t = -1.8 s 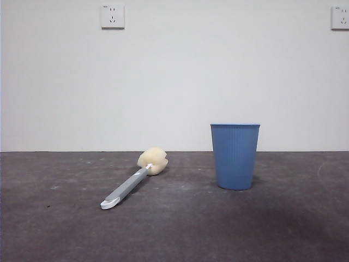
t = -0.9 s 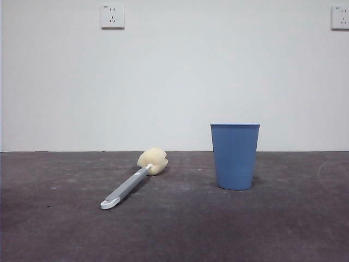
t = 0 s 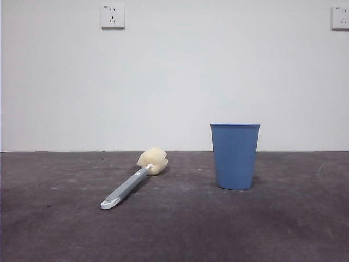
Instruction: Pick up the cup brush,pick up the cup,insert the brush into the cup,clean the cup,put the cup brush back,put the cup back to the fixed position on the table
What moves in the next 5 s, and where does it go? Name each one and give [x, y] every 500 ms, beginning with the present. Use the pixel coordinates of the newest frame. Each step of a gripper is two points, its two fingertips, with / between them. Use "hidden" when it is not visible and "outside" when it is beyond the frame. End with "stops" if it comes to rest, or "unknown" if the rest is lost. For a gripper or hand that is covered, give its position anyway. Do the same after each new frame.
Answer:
sponge cup brush with grey handle: [136, 177] [136, 177] [136, 177] [136, 177] [136, 177] [136, 177] [138, 178] [137, 156] [124, 107] [86, 38] [68, 22]
left gripper: outside outside [53, 108]/[102, 84] [78, 137]/[129, 126] [91, 174]/[142, 175] [90, 191]/[137, 197] [103, 195]/[127, 200] [105, 170]/[118, 175] [86, 118]/[98, 123] [37, 46]/[48, 48] [9, 31]/[21, 31]
right gripper: outside outside outside outside outside outside outside outside outside [260, 76]/[308, 106] [230, 137]/[278, 150]

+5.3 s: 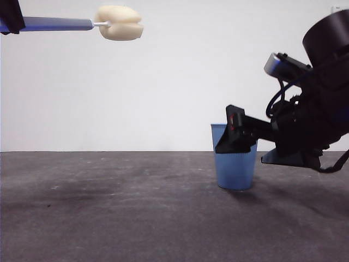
sponge cup brush with grey handle: [67, 24] [66, 24] [65, 30] [77, 73] [104, 84] [143, 100] [153, 115] [142, 111] [164, 122] [110, 89] [109, 87]
blue ribbed plastic cup: [235, 156] [235, 156] [236, 153] [263, 131] [287, 122] [266, 113] [257, 110] [266, 109] [253, 107] [283, 92] [298, 37]
left gripper: [6, 33]/[17, 32] [6, 33]/[17, 32] [0, 37]/[10, 37] [0, 73]/[0, 73] [0, 85]/[1, 87] [22, 102]/[29, 105] [60, 122]/[65, 125] [27, 116]/[34, 118] [87, 135]/[93, 138] [22, 93]/[25, 95] [56, 96]/[65, 99]
right gripper: [216, 151]/[262, 160] [209, 148]/[248, 156] [214, 148]/[245, 153] [241, 140]/[271, 127] [283, 152]/[290, 133] [268, 147]/[272, 127] [261, 146]/[262, 124] [268, 144]/[270, 123] [256, 144]/[258, 121] [279, 121]/[288, 104] [285, 38]/[319, 33]

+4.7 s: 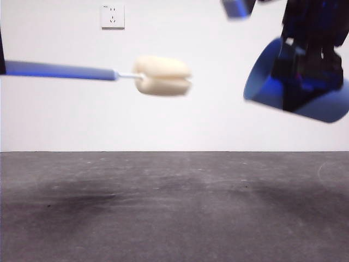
sponge cup brush with grey handle: [90, 73] [117, 94] [126, 141] [131, 176] stops
blue ribbed plastic cup: [294, 85] [299, 15] [306, 5] [311, 0] [302, 5] [269, 44] [245, 106] [239, 142] [241, 156] stops
left gripper: [0, 74]/[1, 75] [81, 106]/[93, 110] [99, 157]/[111, 162] [108, 193]/[120, 198] [103, 196]/[129, 196] [93, 170]/[137, 164] [83, 102]/[129, 82] [73, 66]/[118, 35] [68, 56]/[112, 22] [60, 60]/[105, 27] [35, 70]/[64, 47]
right gripper: [287, 111]/[299, 96] [284, 6]/[328, 6] [287, 0]/[338, 0] [289, 0]/[344, 0] [277, 0]/[333, 0] [240, 39]/[295, 44] [220, 103]/[263, 109] [217, 139]/[253, 142] [219, 153]/[256, 154] [235, 121]/[279, 127] [283, 19]/[319, 56]

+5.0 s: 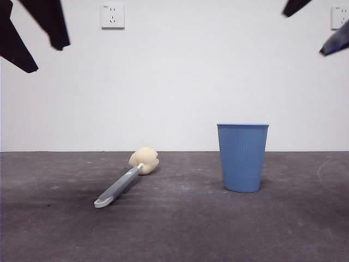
left gripper: [34, 70]/[62, 48] [44, 59]/[51, 58] outside outside outside outside outside outside outside outside outside
right gripper: [285, 15]/[321, 53] [329, 38]/[348, 57] [329, 38]/[348, 57] [329, 38]/[348, 57] [329, 38]/[348, 57] [329, 38]/[348, 57] [310, 8]/[324, 16] outside outside outside outside

